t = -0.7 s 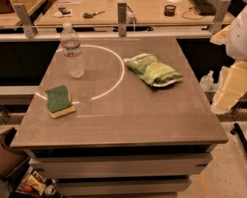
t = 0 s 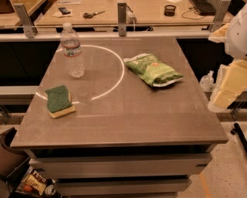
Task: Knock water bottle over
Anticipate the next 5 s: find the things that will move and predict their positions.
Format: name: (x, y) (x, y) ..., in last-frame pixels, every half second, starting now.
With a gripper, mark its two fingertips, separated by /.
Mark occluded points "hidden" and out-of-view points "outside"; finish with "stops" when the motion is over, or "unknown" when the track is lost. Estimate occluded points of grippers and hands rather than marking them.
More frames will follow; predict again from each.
robot gripper with yellow fingers: (213, 108)/(210, 38) (181, 101)/(189, 37) (149, 95)/(168, 36) (123, 89)/(150, 35) (108, 83)/(137, 34) (94, 77)/(125, 32) (81, 74)/(112, 33) (68, 73)/(100, 36) (55, 72)/(88, 39) (59, 69)/(91, 38) (63, 63)/(85, 39)

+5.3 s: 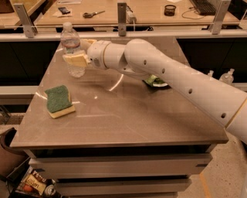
clear plastic water bottle: (73, 52) (73, 50) (72, 51) (69, 49) (71, 45) (74, 41) (80, 44) (84, 55) (84, 68) (77, 74) (73, 76)
robot gripper with yellow fingers: (65, 58)/(77, 42) (66, 56)/(75, 43) (66, 56)/(74, 44) (63, 55)/(70, 42) (65, 52)/(71, 40) (70, 47)/(75, 37) (76, 51)/(80, 40) (80, 60)/(83, 48) (80, 73)/(82, 61) (74, 81)/(77, 69) (70, 83)/(73, 71)

